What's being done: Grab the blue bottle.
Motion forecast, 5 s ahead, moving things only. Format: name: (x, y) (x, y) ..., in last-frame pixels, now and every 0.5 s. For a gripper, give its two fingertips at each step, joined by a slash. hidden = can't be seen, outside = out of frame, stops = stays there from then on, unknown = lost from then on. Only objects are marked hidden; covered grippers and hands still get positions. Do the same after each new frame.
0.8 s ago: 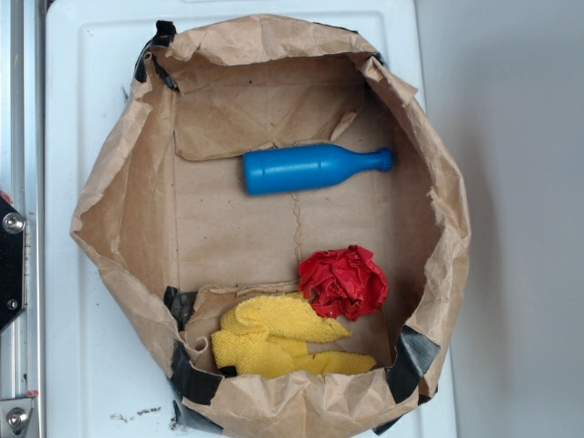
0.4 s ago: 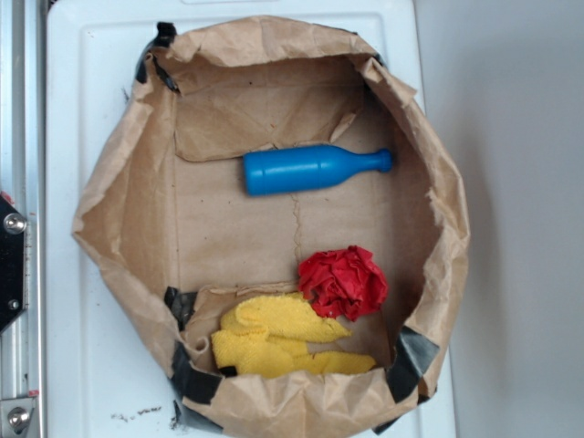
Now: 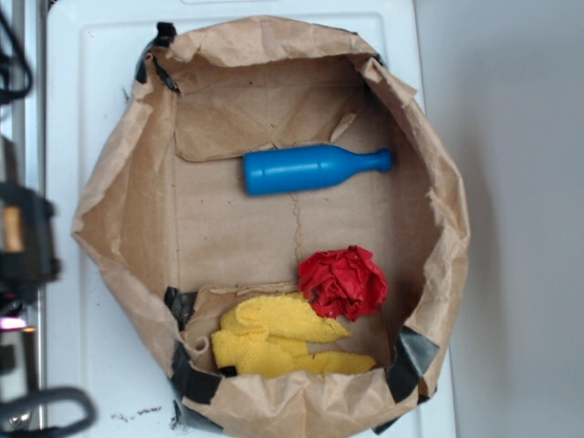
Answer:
blue plastic bottle: (313, 168) (313, 168) (313, 168) hidden hidden hidden (316, 169) (323, 172) (331, 176) (340, 177) (345, 179)
red crumpled paper: (342, 282) (342, 282) (342, 282) (342, 282) (342, 282) (342, 282) (346, 282) (354, 283) (363, 284) (374, 286) (380, 287)
black robot gripper: outside outside (273, 330)/(278, 166) (299, 312)/(316, 147) (289, 287)/(311, 126) (265, 245)/(295, 97) (259, 226)/(291, 87) (281, 239)/(308, 104) (303, 252)/(325, 121) (321, 244)/(336, 136) (329, 215)/(336, 157)

